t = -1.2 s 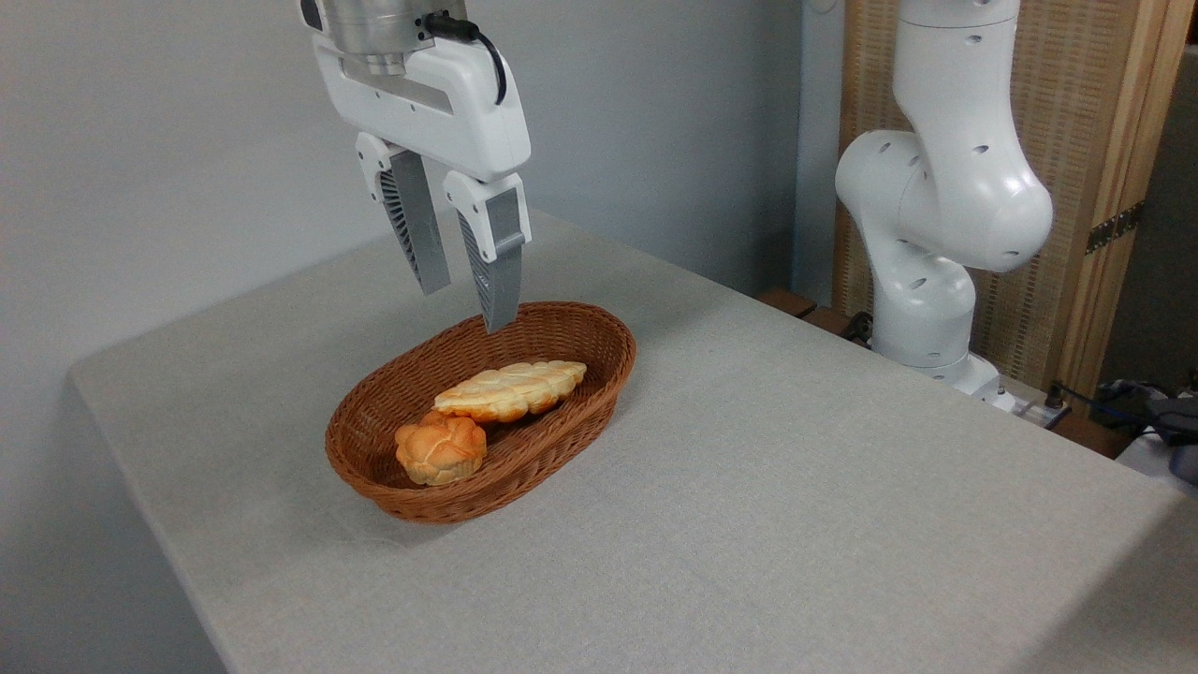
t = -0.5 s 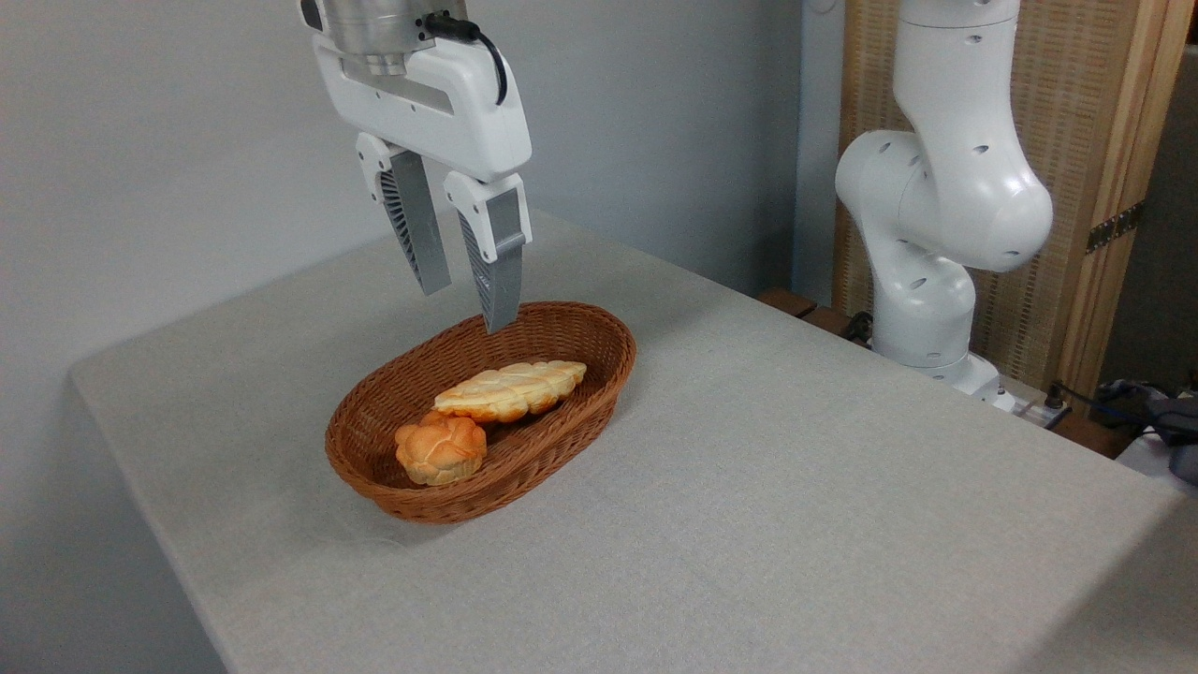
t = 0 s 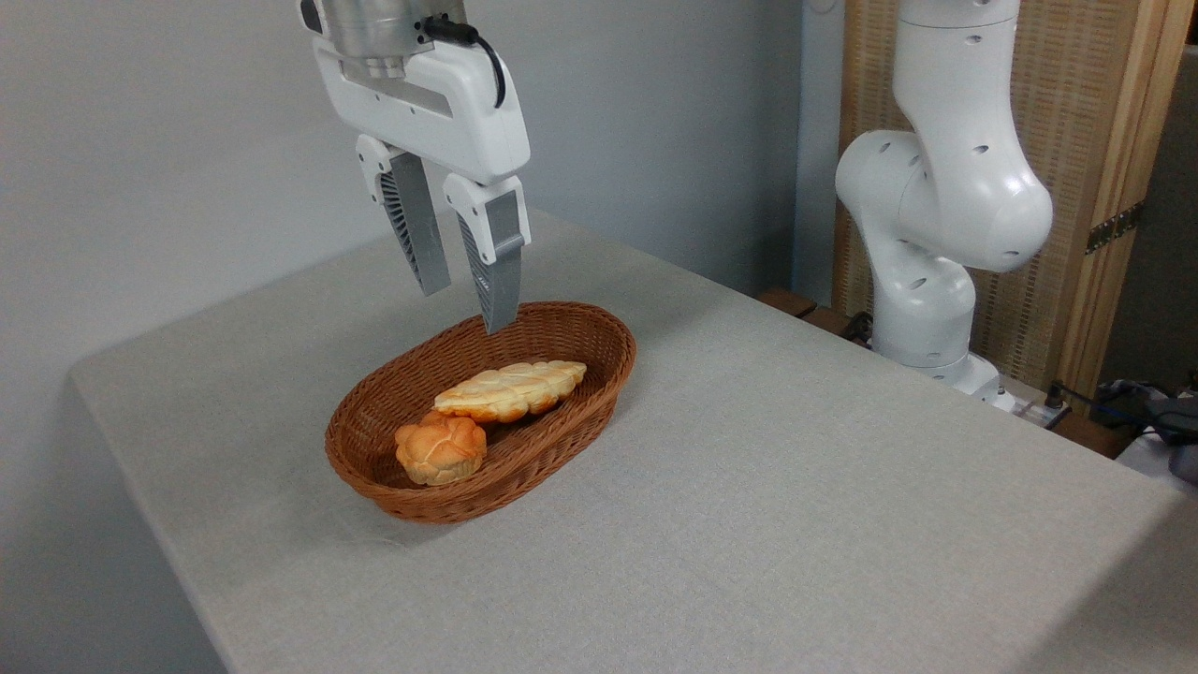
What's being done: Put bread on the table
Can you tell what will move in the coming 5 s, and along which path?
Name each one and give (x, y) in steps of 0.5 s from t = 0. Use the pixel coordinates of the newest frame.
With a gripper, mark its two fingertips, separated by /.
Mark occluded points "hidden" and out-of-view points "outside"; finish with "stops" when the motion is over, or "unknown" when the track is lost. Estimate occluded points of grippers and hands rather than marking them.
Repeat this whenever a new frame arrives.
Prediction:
long braided bread: (509, 389) (509, 389) (509, 389) (510, 390) (512, 391) (516, 389) (518, 386) (518, 385) (520, 383) (526, 375) (526, 350)
robot gripper: (502, 328)/(436, 288) (495, 356)/(443, 315) (493, 382)/(455, 340) (507, 396)/(479, 354) (516, 403)/(492, 365) (511, 412)/(489, 375) (511, 413)/(489, 376) (508, 410)/(490, 377) (507, 401)/(496, 381) (513, 391)/(502, 370) (513, 363)/(502, 341)

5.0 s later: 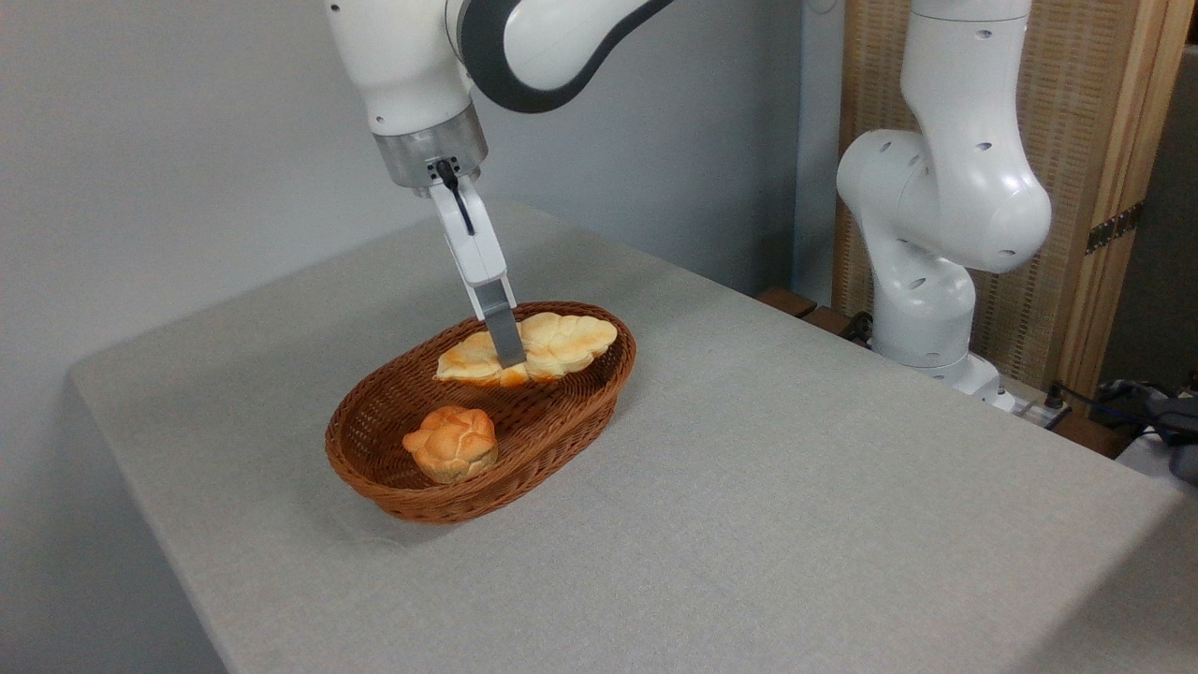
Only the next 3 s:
long braided bread: (526, 350) (532, 354) (538, 349) (546, 447) (556, 581) (568, 585) (575, 588)
robot gripper: (513, 363)/(502, 341) (521, 371)/(502, 343) (533, 371)/(506, 335) (535, 371)/(498, 324) (525, 367)/(479, 311) (490, 347)/(438, 300) (470, 335)/(414, 294)

